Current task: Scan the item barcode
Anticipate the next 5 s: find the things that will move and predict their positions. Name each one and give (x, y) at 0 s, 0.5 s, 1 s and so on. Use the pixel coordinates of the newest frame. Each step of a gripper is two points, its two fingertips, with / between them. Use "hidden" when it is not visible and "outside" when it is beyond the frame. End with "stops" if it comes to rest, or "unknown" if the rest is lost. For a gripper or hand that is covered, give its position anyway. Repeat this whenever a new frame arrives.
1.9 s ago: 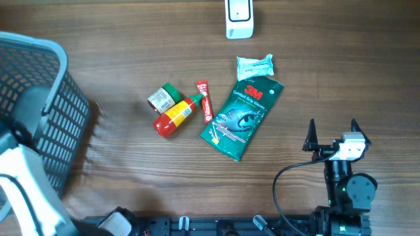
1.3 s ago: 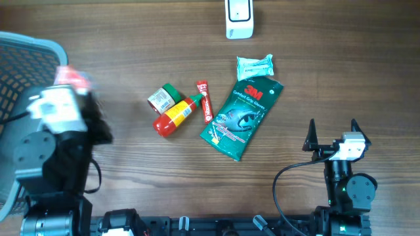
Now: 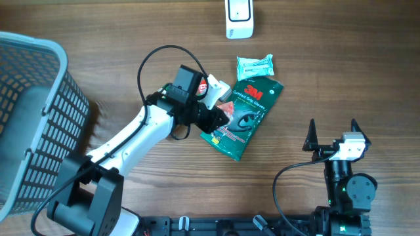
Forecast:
small red and white packet: (224, 111) (220, 128) (220, 128) (220, 128) (220, 128) (220, 128) hidden hidden (220, 132) (213, 157) (207, 178)
robot's left gripper: (222, 117)/(229, 122) (144, 89)/(179, 107) (94, 120)/(137, 129) stops
robot's right gripper: (312, 120)/(350, 120) (312, 120)/(350, 120) (312, 120)/(350, 120) (303, 120)/(308, 126) (243, 119)/(268, 113) (201, 137)/(226, 124) (202, 140)/(218, 128) (212, 133)/(223, 126) (219, 129)/(220, 128) (232, 99)/(232, 98) (223, 147)/(231, 140)

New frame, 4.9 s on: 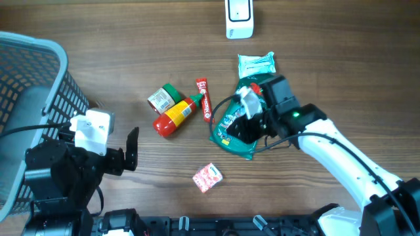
small red and white packet: (207, 178) (207, 178) (207, 179) (203, 166) (215, 106) (225, 61) (231, 37) (244, 14) (242, 12) (232, 11) (236, 9)
robot's right gripper: (228, 131)/(232, 129) (214, 177)/(222, 160) (202, 183)/(212, 157) (208, 169)/(209, 168) (222, 98)/(223, 98) (227, 54)/(227, 56) (226, 63)/(227, 64) outside (240, 7)/(241, 6) (231, 3)/(232, 2) (240, 6)/(241, 5)

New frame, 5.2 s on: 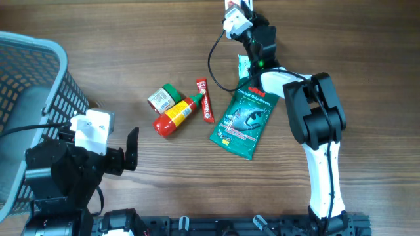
small red and white packet: (236, 8) (236, 6) (277, 4) (312, 46) (347, 87) (375, 121) (375, 121) (375, 121) (375, 121) (375, 121) hidden
light teal wipes pack: (257, 65) (257, 65) (257, 65) (257, 65) (257, 65) (257, 65) (257, 68) (256, 75) (251, 90) (236, 101) (234, 100)
robot's right gripper: (239, 4)/(240, 3) (241, 3)/(242, 2) (291, 1)/(293, 1) (384, 96)/(385, 98) (379, 74)/(396, 101) (250, 44)/(276, 48) (259, 61)/(276, 64) (256, 57)/(257, 57) (257, 74)/(258, 74) (240, 80)/(240, 80) (237, 83)/(237, 83)

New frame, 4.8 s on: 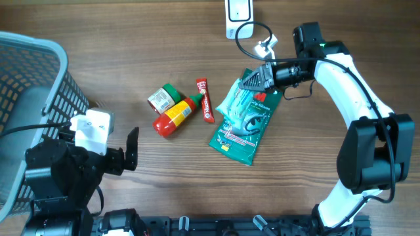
light teal wipes pack: (236, 102) (232, 98) (216, 79) (218, 77) (214, 94) (211, 111) (210, 110) (209, 110) (209, 107) stops
green 3M gloves package: (247, 117) (247, 117) (247, 117) (250, 118) (257, 119) (264, 120) stops
robot's left gripper: (94, 120)/(137, 129) (117, 116)/(156, 130) (193, 89)/(216, 100) (188, 79)/(210, 88) (212, 81)/(220, 87) (189, 87)/(206, 92) (159, 77)/(182, 81) (140, 77)/(163, 79) (141, 79)/(164, 81) (141, 80)/(164, 81) (164, 89)/(187, 96)
robot's right gripper: (240, 86)/(240, 86) (236, 81)/(236, 81) (213, 64)/(213, 64) (222, 55)/(222, 55) (221, 56)/(221, 56) (222, 82)/(234, 84) (216, 115)/(235, 99) (216, 116)/(232, 99) (216, 113)/(226, 101) (217, 105)/(217, 104) (222, 108)/(222, 108)

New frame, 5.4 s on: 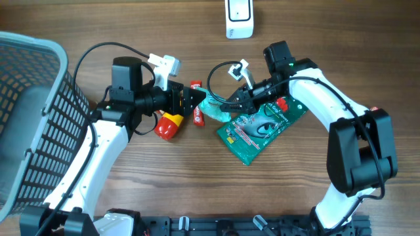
light teal wipes pack: (213, 106) (213, 106) (213, 106) (213, 107) (211, 107) (209, 98) (206, 83) (206, 80) (206, 82) stops
robot's left gripper: (184, 87)/(205, 95) (192, 86)/(209, 108) (197, 88)/(210, 111) (203, 101)/(204, 101) (199, 89)/(210, 113) (204, 95)/(205, 96) (199, 79)/(200, 78) (198, 83)/(199, 81) (198, 84)/(199, 82) (198, 84)/(199, 83) (184, 79)/(195, 65)
robot's right gripper: (222, 108)/(222, 108) (222, 109)/(222, 109) (223, 111)/(223, 110) (223, 111)/(224, 110) (220, 110)/(220, 110) (223, 112)/(225, 108) (226, 95)/(240, 75) (213, 97)/(217, 65) (213, 95)/(214, 73) (212, 89)/(213, 78) (210, 84)/(210, 83)

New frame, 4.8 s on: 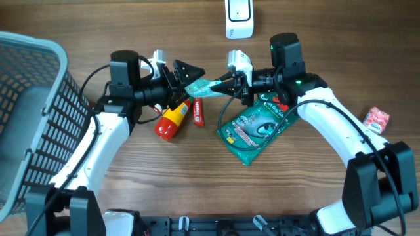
light teal wipes pack: (205, 88) (204, 77) (205, 71) (212, 53) (227, 23) (239, 6) (242, 2) (287, 27) (350, 68) (346, 100) (345, 106)
robot's left gripper: (193, 90)/(204, 72) (156, 92)/(182, 90) (145, 105)/(175, 104) stops
robot's right gripper: (212, 87)/(212, 86) (209, 71)/(209, 72) (217, 61)/(217, 62) (218, 59)/(219, 59) (237, 18)/(238, 17) (235, 5)/(236, 4) (231, 11)/(231, 10) (268, 3)/(270, 3) (367, 69)/(368, 70) (381, 73)/(391, 99) (267, 92)/(297, 100)

